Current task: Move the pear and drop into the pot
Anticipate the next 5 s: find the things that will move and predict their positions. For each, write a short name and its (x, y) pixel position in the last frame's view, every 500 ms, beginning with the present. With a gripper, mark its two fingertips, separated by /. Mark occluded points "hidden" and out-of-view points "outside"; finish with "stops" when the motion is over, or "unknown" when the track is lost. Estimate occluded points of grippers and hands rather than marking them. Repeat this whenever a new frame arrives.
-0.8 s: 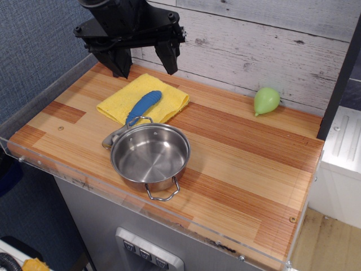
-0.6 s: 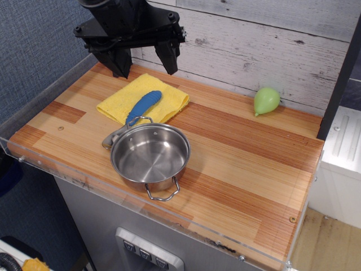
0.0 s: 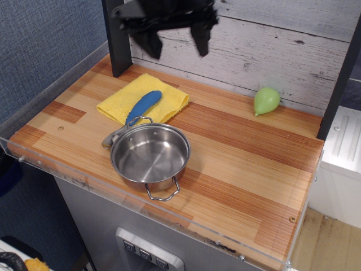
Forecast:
green pear: (267, 100) (267, 100) (267, 100) (267, 100) (265, 101) (262, 101) (260, 102) (252, 88) (228, 69) (184, 84) (148, 120)
black robot gripper: (157, 59)/(204, 56) (181, 67)/(222, 69) (203, 80)/(241, 85) (224, 98)/(260, 104) (234, 104)/(266, 110) (240, 107)/(269, 112) (246, 110)/(272, 114) (238, 98)/(266, 101) (213, 82)/(244, 83) (169, 95)/(200, 98) (134, 128)/(165, 133)

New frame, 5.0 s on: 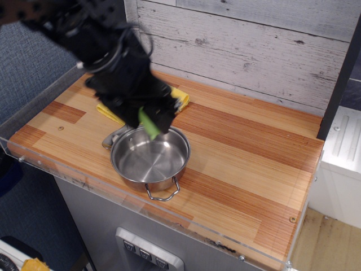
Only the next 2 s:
green pear: (148, 120) (130, 144) (136, 155) (142, 160) (142, 161)
black robot gripper: (134, 128)/(165, 133) (115, 153)/(145, 158) (121, 164)/(151, 169) (128, 168)/(157, 173) (125, 168)/(161, 174)

